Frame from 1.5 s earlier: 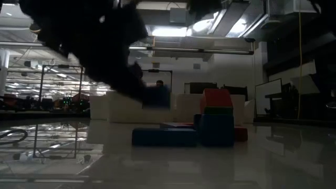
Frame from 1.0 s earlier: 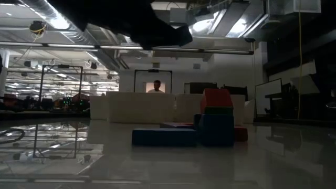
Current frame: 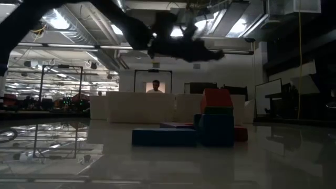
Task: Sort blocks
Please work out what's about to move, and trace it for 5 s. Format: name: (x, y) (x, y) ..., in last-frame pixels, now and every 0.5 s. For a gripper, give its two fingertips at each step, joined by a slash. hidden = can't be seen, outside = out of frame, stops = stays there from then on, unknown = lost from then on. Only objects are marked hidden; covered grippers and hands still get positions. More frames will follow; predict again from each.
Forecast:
chunky red block: (216, 101) (216, 101) (216, 101) (216, 101) (216, 101) (216, 101) (216, 101) (216, 101) (216, 101) (213, 101) (206, 97)
robot's left gripper: (215, 56)/(217, 56) (212, 73)/(215, 73) (210, 74)/(216, 73) (187, 46)/(190, 43) (142, 22)/(140, 14) (117, 12)/outside (114, 15)/(108, 2) (114, 15)/(108, 3) (114, 14)/(107, 3) (114, 14)/(108, 3) (112, 10)/outside
robot's right gripper: outside outside outside outside outside (208, 34)/(231, 38) (199, 69)/(222, 70) (205, 76)/(227, 76) (201, 89)/(224, 88) (200, 105)/(224, 104) (196, 100)/(214, 100)

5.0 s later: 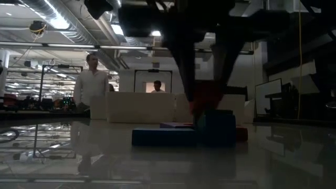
chunky red block: (206, 97) (198, 87) (190, 78) (200, 90) (200, 92) (199, 93) (194, 93) hidden hidden hidden hidden
robot's left gripper: (112, 10)/outside outside outside (74, 2)/outside outside outside outside outside outside (95, 6)/outside (97, 4)/outside
robot's right gripper: (196, 100)/(214, 100) (176, 46)/(186, 48) (188, 79)/(194, 77) (198, 91)/(204, 89) (196, 93)/(203, 91) (196, 93)/(203, 91) (188, 94)/(194, 92) (190, 93)/(198, 90) (196, 91)/(205, 88) (189, 46)/(204, 51) (155, 60)/(184, 71)

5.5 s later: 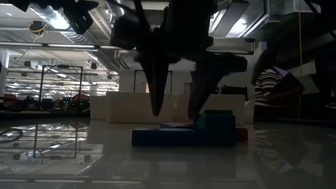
flat purple block: (176, 128) (175, 128) (170, 128) (120, 40) (104, 33) (112, 39) (110, 37) (108, 36) (110, 36) (111, 38) (119, 50)
robot's left gripper: (97, 4)/outside (97, 4)/outside (96, 4)/outside (98, 10)/outside (100, 20)/(100, 0) (102, 25)/(103, 6) (98, 40)/(101, 23) (100, 43)/(102, 32) (105, 36)/(105, 32) (104, 37)/(105, 33) (113, 47)/(114, 44)
robot's right gripper: (159, 114)/(189, 117) (164, 126)/(182, 127) (164, 134)/(178, 135) (116, 42)/(126, 47) (100, 30)/(109, 35) (110, 41)/(119, 44) (105, 37)/(114, 40) (104, 36)/(112, 40) (105, 36)/(114, 40) (100, 34)/(115, 41) (127, 11)/(142, 23)

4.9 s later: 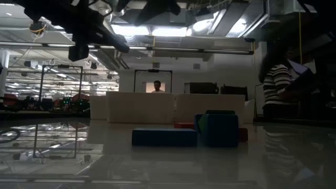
flat purple block: (118, 44) (121, 60) hidden hidden hidden hidden hidden hidden hidden hidden hidden
flat red block: (189, 127) (189, 127) (189, 127) (189, 127) (189, 127) (189, 127) (188, 116) (185, 91) (184, 70) (193, 70) hidden
robot's left gripper: (111, 43)/(112, 39) (109, 65)/(111, 63) (107, 82)/(110, 81) (109, 88)/(114, 86) (113, 63)/(118, 59) (104, 64)/(109, 60) (105, 65)/(109, 60) (106, 50)/(104, 40) (91, 35)/(86, 19) (94, 7)/outside (95, 7)/outside
robot's right gripper: (120, 14)/(136, 26) (136, 10)/(149, 23) (135, 8)/(148, 22) (175, 41)/(183, 47) (185, 86)/(184, 90) (192, 116)/(188, 117) (194, 130)/(191, 128) (180, 110)/(180, 110) (186, 69)/(185, 69) (194, 74)/(195, 72) (193, 76)/(197, 75)

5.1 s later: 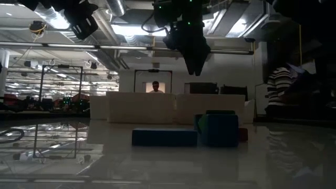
long blue block: (164, 137) (164, 137) (164, 137) (166, 137) (162, 132) (140, 110) (164, 76) (192, 63) (219, 84) hidden hidden
robot's left gripper: (96, 7)/outside (98, 9)/outside (106, 17)/(100, 2) (106, 18)/(100, 3) (106, 18)/(100, 3) (106, 18)/(100, 3) (106, 18)/(100, 3) (106, 18)/(100, 3) (115, 23)/(113, 10) (151, 26)/(151, 12) (173, 13)/outside
robot's right gripper: (192, 75)/(197, 76) (164, 37)/(172, 54) (164, 45)/(166, 60) (176, 121)/(177, 121) (174, 133)/(175, 131) (162, 124)/(163, 124) (174, 72)/(174, 73) (197, 61)/(197, 61) (228, 85)/(228, 84) (233, 94)/(234, 93) (239, 93)/(240, 91)

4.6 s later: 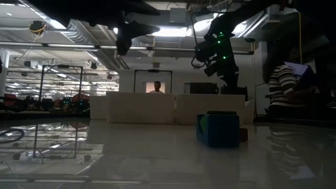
blue arch block: (218, 130) (218, 130) (218, 130) (218, 130) (218, 130) (215, 130) (204, 128) (199, 127) stops
green block: (218, 122) (218, 122) (218, 122) (218, 122) (218, 122) (215, 122) (204, 123) (199, 122) hidden hidden hidden
robot's left gripper: (159, 28)/(159, 14) (181, 0)/outside outside (184, 20)/(181, 8) (174, 15)/(169, 1) (159, 15)/(152, 1) (156, 18)/(149, 5) (157, 18)/(149, 6) (152, 25)/(143, 14) (151, 27)/(142, 16) (151, 27)/(142, 16)
robot's right gripper: (233, 94)/(233, 93) (246, 90)/(247, 89) (229, 71)/(233, 74) (231, 45)/(235, 50) outside/(213, 5) (214, 108)/(235, 111) (201, 116)/(220, 118) (204, 113)/(222, 115) (218, 116)/(237, 116) (217, 127)/(237, 127) (220, 139)/(232, 138)

